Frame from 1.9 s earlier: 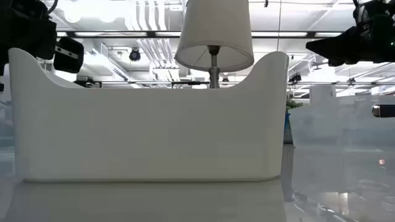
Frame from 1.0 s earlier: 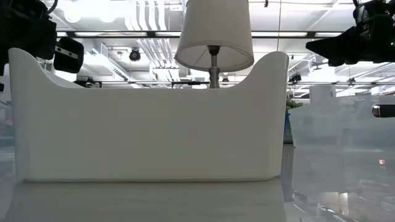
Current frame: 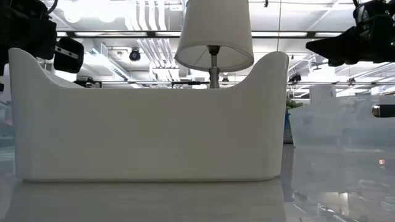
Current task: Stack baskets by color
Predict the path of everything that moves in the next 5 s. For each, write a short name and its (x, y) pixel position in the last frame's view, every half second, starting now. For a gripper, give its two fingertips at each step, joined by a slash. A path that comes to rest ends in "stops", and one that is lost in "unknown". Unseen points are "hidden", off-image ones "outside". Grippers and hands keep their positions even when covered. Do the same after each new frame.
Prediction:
robot's left gripper: (52, 33)/(52, 33) (54, 3)/(54, 3) outside outside outside outside outside outside outside stops
robot's right gripper: (303, 59)/(303, 59) (303, 59)/(303, 59) (303, 58)/(303, 58) (310, 18)/(310, 18) (305, 13)/(305, 13) (294, 0)/(294, 0) outside outside outside outside outside

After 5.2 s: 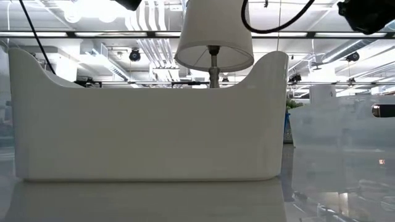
white plastic basket: hidden (391, 96) (388, 102) (335, 55) (320, 45) (319, 45) (311, 40) (296, 30) (271, 27) (224, 39) (196, 65)
robot's left gripper: outside outside outside outside outside outside outside outside outside (220, 22)/(220, 22) (198, 55)/(198, 55)

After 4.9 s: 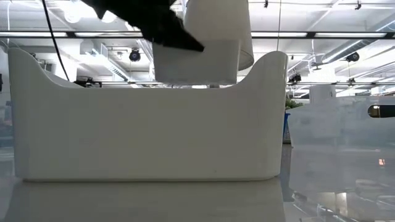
white plastic basket: (196, 62) (194, 76) (194, 84) (194, 88) (193, 90) (193, 91) stops
robot's left gripper: (200, 47)/(200, 47) (200, 62)/(200, 62) (200, 71)/(200, 71) (201, 77)/(201, 77) (200, 78)/(200, 78) (200, 78)/(200, 78) (200, 78)/(200, 78) (194, 54)/(194, 53) (166, 43)/(165, 41) (148, 10)/(148, 8) outside
robot's right gripper: outside outside outside outside outside outside outside outside (249, 9)/(249, 9) (205, 39)/(206, 40) (190, 62)/(192, 66)

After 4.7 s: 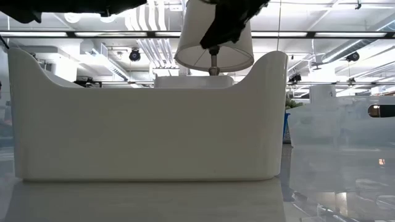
robot's left gripper: (143, 0)/outside (137, 3)/(138, 4) outside outside outside outside outside (145, 19)/(146, 18) (159, 43)/(159, 40) (167, 22)/(165, 16) (161, 58)/(160, 53)
robot's right gripper: (199, 47)/(200, 50) (190, 70)/(192, 73) (192, 81)/(194, 83) (192, 81)/(192, 81) (191, 76)/(191, 76) (191, 84)/(191, 84) (191, 85)/(192, 85) (215, 81)/(215, 81) (243, 68)/(243, 68) (267, 65)/(267, 65) (273, 68)/(271, 69)

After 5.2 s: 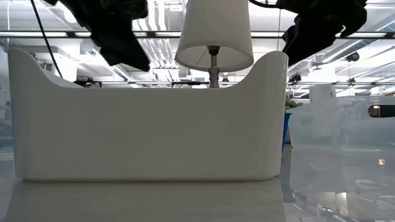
blue perforated basket: hidden hidden hidden hidden hidden hidden hidden hidden (149, 64) (123, 31) hidden
robot's left gripper: (148, 67)/(148, 62) (100, 82)/(102, 79) (84, 50)/(82, 43) (99, 61)/(93, 58) (123, 88)/(118, 89) (133, 104)/(124, 108) (130, 118)/(124, 122) (124, 125)/(124, 125) (133, 90)/(133, 90) outside outside
robot's right gripper: (276, 70)/(272, 71) (274, 66)/(270, 67) (274, 60)/(270, 61) (274, 60)/(270, 60) (274, 60)/(270, 60) (274, 60)/(270, 60) (274, 59)/(270, 60) (274, 59)/(270, 60) (273, 59)/(269, 59) (272, 50)/(267, 49) (269, 39)/(265, 38)

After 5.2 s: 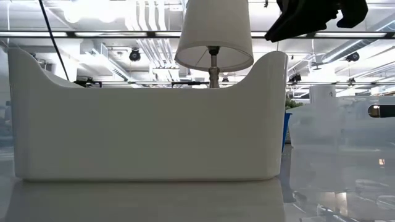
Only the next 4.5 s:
robot's left gripper: outside outside outside outside outside outside (34, 23)/(34, 22) (69, 67)/(69, 67) (66, 90)/(66, 90) (80, 105)/(87, 103)
robot's right gripper: (269, 40)/(265, 39) (268, 38)/(264, 37) (268, 38)/(264, 37) (268, 39)/(264, 38) (268, 39)/(264, 38) (268, 39)/(264, 38) (266, 41)/(263, 41) (263, 38)/(261, 38) (240, 18)/(240, 20) outside

